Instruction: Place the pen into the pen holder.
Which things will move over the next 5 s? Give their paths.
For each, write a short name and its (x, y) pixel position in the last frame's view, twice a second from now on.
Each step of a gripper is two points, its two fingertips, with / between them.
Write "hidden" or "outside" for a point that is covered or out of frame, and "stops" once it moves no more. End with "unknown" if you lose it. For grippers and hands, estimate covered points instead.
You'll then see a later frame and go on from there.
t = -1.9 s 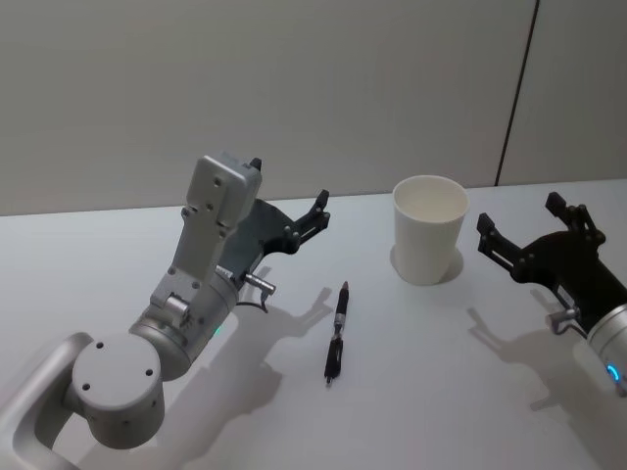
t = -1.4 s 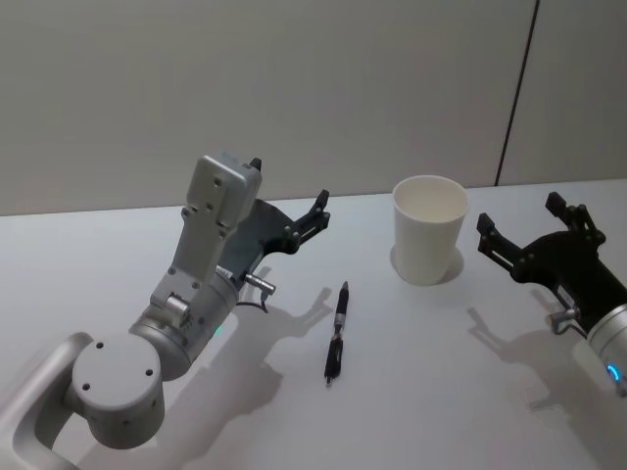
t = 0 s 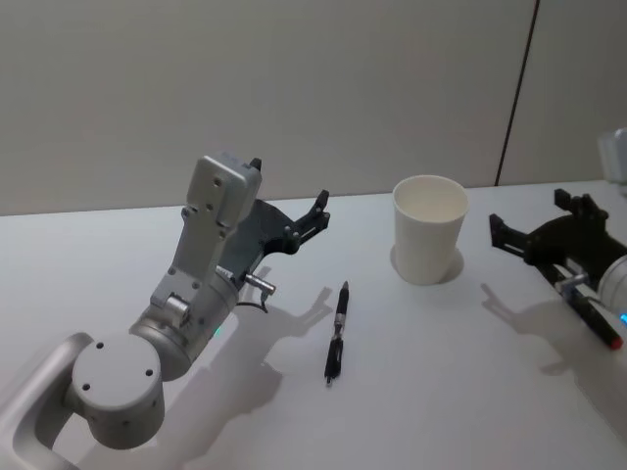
robot's right gripper: (494, 218)/(556, 193) (531, 213)/(590, 194) (518, 229)/(572, 216) (509, 254)/(561, 240) (506, 264)/(557, 249) (505, 266)/(556, 250) (508, 273)/(559, 258) (511, 276)/(557, 263) (513, 277)/(553, 265) (515, 277)/(550, 267) (518, 277)/(547, 268)

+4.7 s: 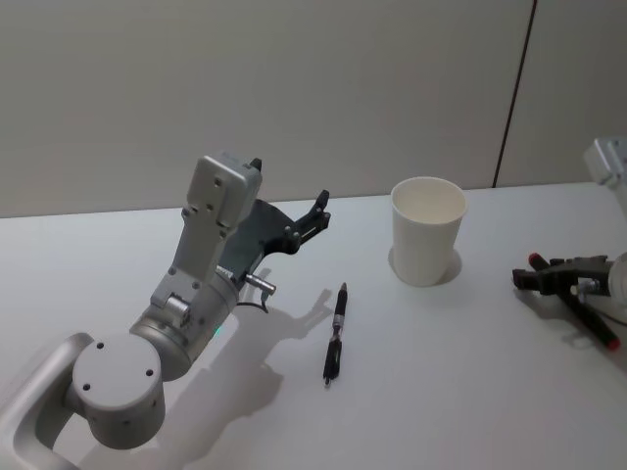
black marker with red ends: (576, 300) (574, 301) (573, 302) (572, 302) (568, 303) (566, 305) (562, 291) (554, 239) (546, 166) (538, 94) (505, 81)
robot's right gripper: (516, 277)/(549, 267) (519, 277)/(546, 269) (521, 276)/(544, 270) (524, 276)/(542, 270) (528, 275)/(540, 271) (529, 275)/(539, 272) (526, 266)/(536, 263) (518, 209)/(529, 206) (517, 130)/(528, 127) (519, 40)/(530, 39) outside

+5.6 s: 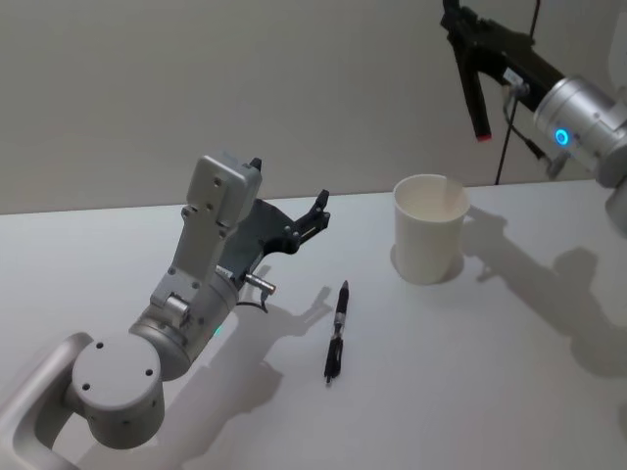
black marker with red ends: (466, 65) (468, 82) (463, 99) (449, 115) (436, 133) (425, 162) (415, 206) (422, 210) stops
robot's right gripper: (449, 14)/(459, 13) (450, 36)/(460, 33) (448, 51)/(459, 48) (432, 68)/(443, 65) (415, 89)/(425, 85) (409, 101)/(420, 97) (399, 105)/(424, 97) (387, 110)/(435, 94) (401, 87)/(457, 69) (513, 58)/(577, 43) (575, 60)/outside

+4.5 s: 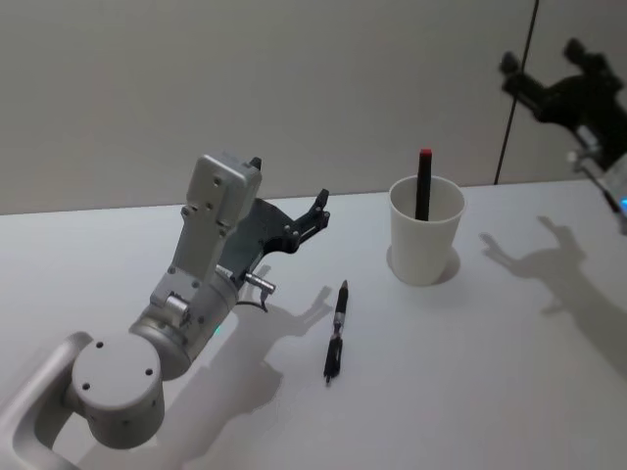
robot's left gripper: (260, 165)/(323, 197) (260, 165)/(323, 197) (260, 165)/(323, 197) (261, 177)/(323, 209) (252, 227)/(313, 254) (250, 241)/(310, 266) (275, 255)/(334, 282) (314, 297)/(373, 325) (320, 307)/(380, 338) (317, 317)/(375, 350) (312, 328)/(370, 360)
robot's right gripper: (513, 58)/(577, 43) (575, 60)/outside (593, 60)/outside (598, 61)/outside stops

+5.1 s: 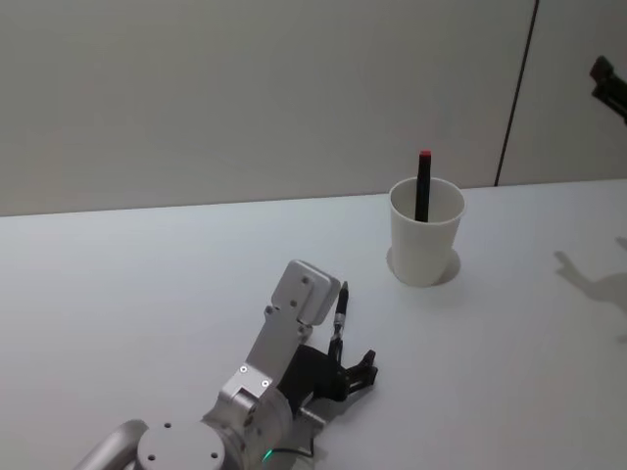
robot's left gripper: (310, 328)/(368, 360) (309, 329)/(357, 355) (319, 336)/(341, 348) (323, 341)/(333, 346) stops

